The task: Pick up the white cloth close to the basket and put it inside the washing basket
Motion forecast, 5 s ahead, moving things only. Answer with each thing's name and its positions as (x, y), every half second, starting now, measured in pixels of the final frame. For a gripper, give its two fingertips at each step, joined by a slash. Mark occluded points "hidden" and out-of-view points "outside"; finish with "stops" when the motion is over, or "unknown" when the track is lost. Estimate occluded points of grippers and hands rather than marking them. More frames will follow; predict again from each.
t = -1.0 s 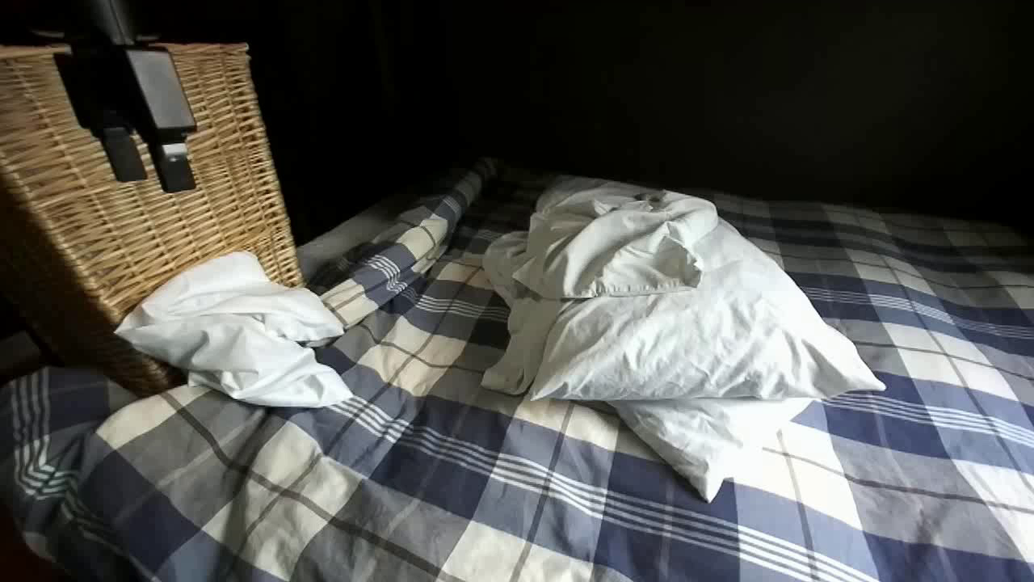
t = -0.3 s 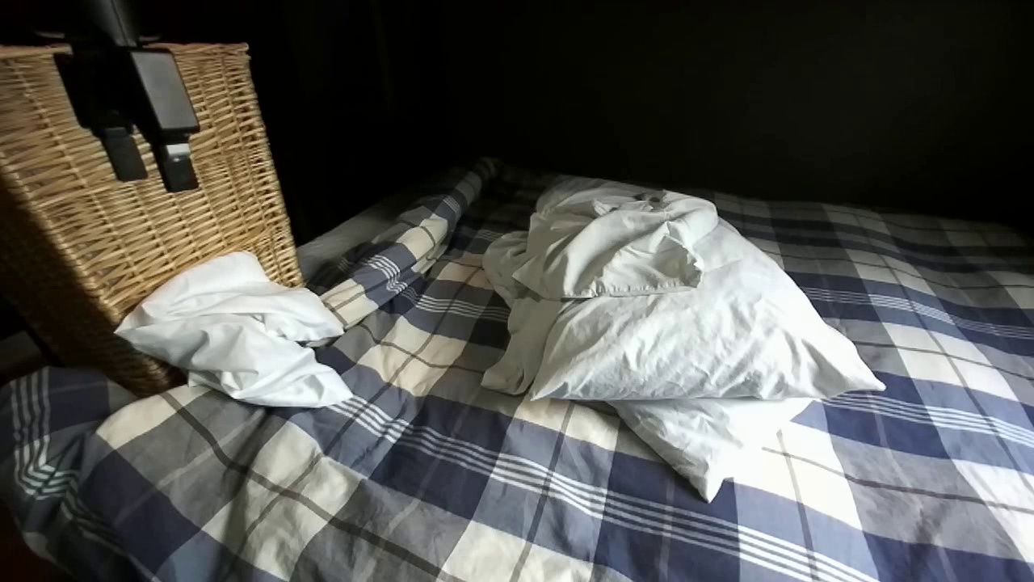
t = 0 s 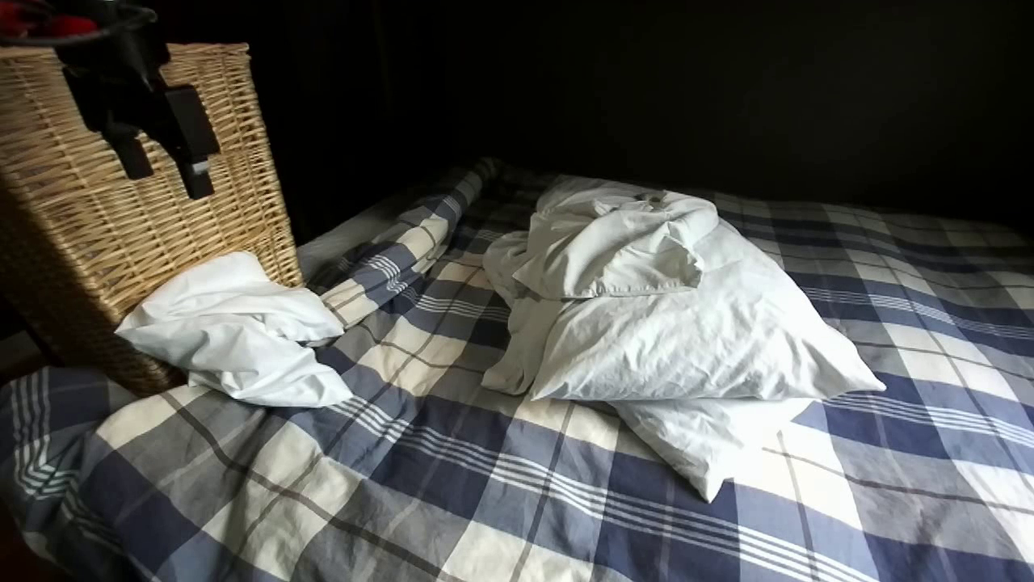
white cloth: (234, 331) (234, 331) (234, 331) (234, 331) (234, 331) (234, 331) (234, 331) (238, 333) (241, 332) (231, 309) (230, 239)
black robot gripper: (141, 175)/(200, 196) (190, 218)/(261, 239) (182, 247)/(259, 265) (178, 250)/(262, 261) (178, 285)/(258, 280) (195, 306)/(269, 294) (211, 328)/(280, 308) (231, 339)/(275, 324) (237, 325)/(252, 319) (220, 293)/(235, 288) (215, 220)/(230, 216)

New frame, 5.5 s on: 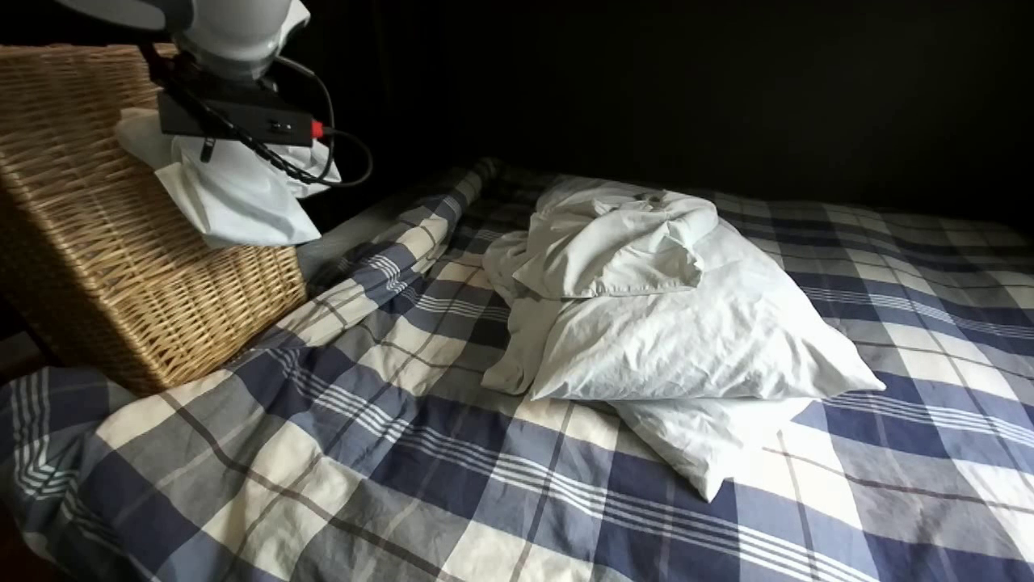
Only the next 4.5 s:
white cloth: (229, 173) (185, 94) (146, 42) (115, 29) (90, 28) (78, 32) hidden hidden hidden hidden
black robot gripper: (210, 152)/(225, 149) (165, 60)/(179, 57) (137, 5)/(152, 2) outside outside (43, 34)/(84, 28) (36, 57)/(113, 50) outside (108, 48)/(204, 21) (132, 129)/(226, 113)

